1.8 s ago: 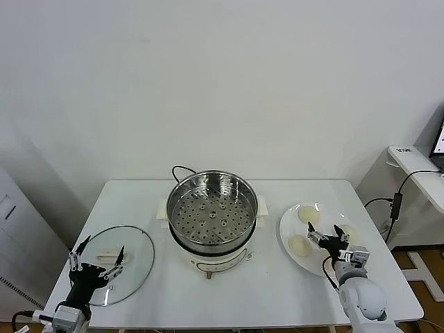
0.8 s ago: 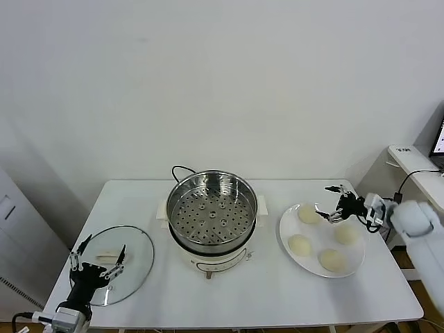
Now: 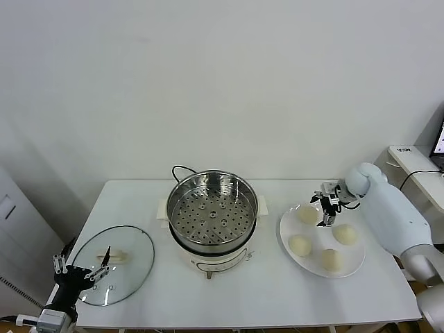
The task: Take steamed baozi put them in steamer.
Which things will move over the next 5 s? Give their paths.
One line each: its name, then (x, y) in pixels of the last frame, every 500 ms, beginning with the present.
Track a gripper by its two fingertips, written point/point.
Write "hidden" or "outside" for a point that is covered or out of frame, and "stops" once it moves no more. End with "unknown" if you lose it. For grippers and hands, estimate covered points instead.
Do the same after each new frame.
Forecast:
white steamed baozi: (309, 214) (306, 205) (304, 196) (257, 170) (224, 184) (217, 191) (214, 194) (212, 197) stops
robot's left gripper: (84, 223)/(118, 231) (83, 222)/(117, 231) (81, 221)/(116, 230) (78, 222)/(113, 231) (75, 220)/(112, 228) (70, 223)/(106, 231) (72, 224)/(108, 232) (71, 224)/(107, 232) (73, 226)/(110, 233) (71, 230)/(108, 237) (67, 233)/(104, 239)
robot's right gripper: (314, 197)/(319, 219) (314, 204)/(317, 216) (302, 176)/(305, 185) (242, 157)/(250, 165) (219, 184)/(227, 187) (214, 191)/(223, 194) (205, 181)/(228, 188) (246, 150)/(261, 171) (297, 182)/(306, 205) (305, 216)/(313, 239) (299, 227)/(307, 249)

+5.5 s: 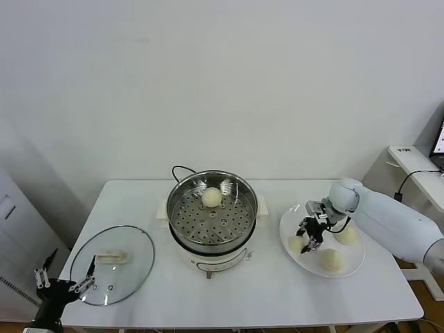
white steamed baozi: (299, 243) (289, 216) (255, 185) (221, 201) (192, 213) (187, 214) stops
white steamed baozi: (332, 259) (332, 259) (332, 259) (332, 259) (332, 259) (332, 259) (332, 259) (332, 259) (332, 259) (332, 259) (313, 228)
robot's left gripper: (66, 233)/(103, 240) (66, 231)/(103, 238) (67, 231)/(105, 237) (71, 231)/(108, 237) (71, 230)/(108, 237) (71, 229)/(108, 236) (76, 228)/(112, 235) (77, 229)/(113, 236) (74, 231)/(110, 238) stops
robot's right gripper: (302, 231)/(306, 243) (291, 190)/(294, 201) (248, 184)/(251, 196) (213, 200)/(215, 212) (193, 206)/(194, 219) (198, 187)/(200, 211) (265, 168)/(271, 192) (322, 206)/(332, 230) (331, 236)/(343, 259) (332, 243)/(342, 262) (322, 228)/(325, 234)

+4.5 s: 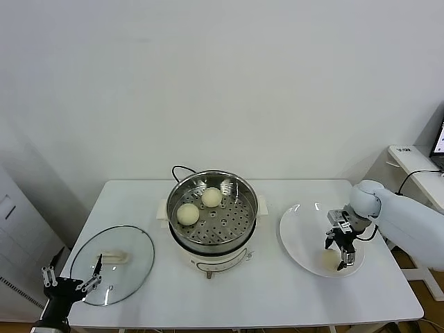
white steamed baozi: (332, 259) (313, 228) (278, 203) (234, 209) (218, 231) (215, 234) stops
robot's left gripper: (73, 232)/(109, 239) (72, 233)/(109, 239) (75, 230)/(113, 236) (76, 231)/(113, 237) (75, 230)/(112, 237) (79, 227)/(115, 234) (81, 224)/(117, 232) (85, 223)/(120, 231) (84, 227)/(120, 234) stops
robot's right gripper: (332, 243)/(342, 262) (322, 228)/(325, 234) (270, 177)/(274, 183) (227, 209)/(234, 212) (217, 231)/(228, 231) (209, 226)/(235, 226) (243, 168)/(264, 186) (318, 174)/(329, 196) (342, 206)/(352, 227) (345, 217)/(354, 239) (348, 219)/(353, 231)

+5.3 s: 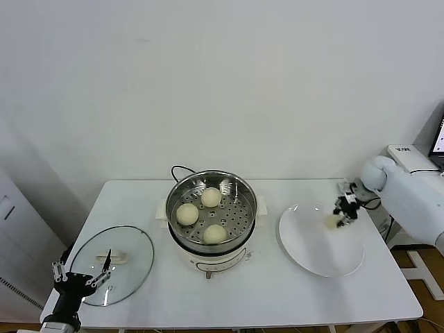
white steamed baozi: (334, 221) (276, 176) (237, 193) (238, 206) (238, 211) stops
robot's left gripper: (82, 227)/(118, 235) (83, 225)/(120, 232) (81, 225)/(118, 231) (79, 225)/(116, 232) (80, 225)/(117, 232) (80, 221)/(118, 228) (86, 216)/(123, 224) (89, 214)/(125, 224) (92, 226)/(117, 243) (106, 239)/(116, 255) (116, 231)/(122, 247)
robot's right gripper: (332, 204)/(335, 213) (272, 166)/(274, 176) (241, 186)/(243, 196) (243, 197)/(245, 209) (240, 184)/(242, 208) (236, 130)/(225, 152) (296, 138)/(275, 144) (334, 193)/(310, 194) (356, 221)/(330, 221) (362, 229)/(335, 229) (370, 237)/(342, 236)

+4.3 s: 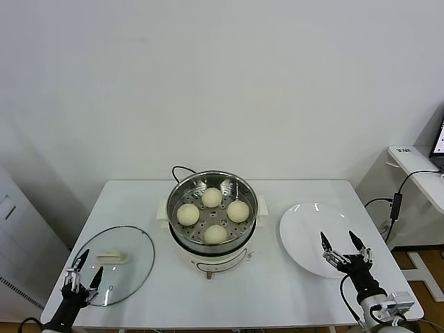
glass lid with white handle: (112, 265) (112, 265) (112, 265) (112, 265) (108, 257) (114, 237) (136, 219) (180, 210) (212, 205) stops
robot's left gripper: (100, 236)/(114, 253) (114, 236)/(121, 252) (114, 225)/(119, 240) (117, 224)/(120, 234) (118, 224)/(119, 225) (106, 189)/(107, 191) (139, 177)/(140, 179) (186, 172)/(186, 174) (221, 168)/(221, 170) (222, 170)/(222, 171) (218, 171)/(218, 173)
robot's right gripper: (359, 225)/(332, 225) (366, 234)/(338, 234) (374, 241)/(345, 240) (375, 243)/(346, 243) (375, 241)/(346, 241) (372, 233)/(343, 235) (371, 239)/(343, 241) (373, 246)/(344, 248) (374, 253)/(344, 254) stops

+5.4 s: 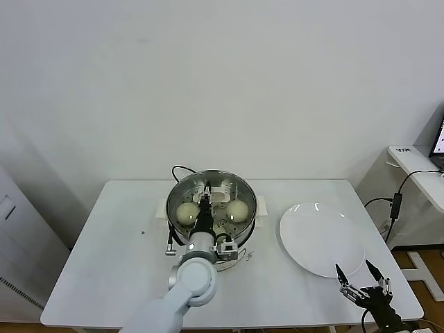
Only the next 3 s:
robot's left gripper: (217, 172)/(218, 177) (203, 168)/(213, 187) (159, 173)/(182, 192) (122, 178)/(154, 188) (99, 198)/(134, 201) (101, 214)/(135, 216) (103, 218)/(137, 221)
robot's right gripper: (375, 253)/(346, 255) (371, 248)/(343, 250) (360, 224)/(333, 225) (348, 215)/(322, 215) (342, 220)/(317, 222) (340, 222)/(314, 224) (338, 222)/(311, 224)

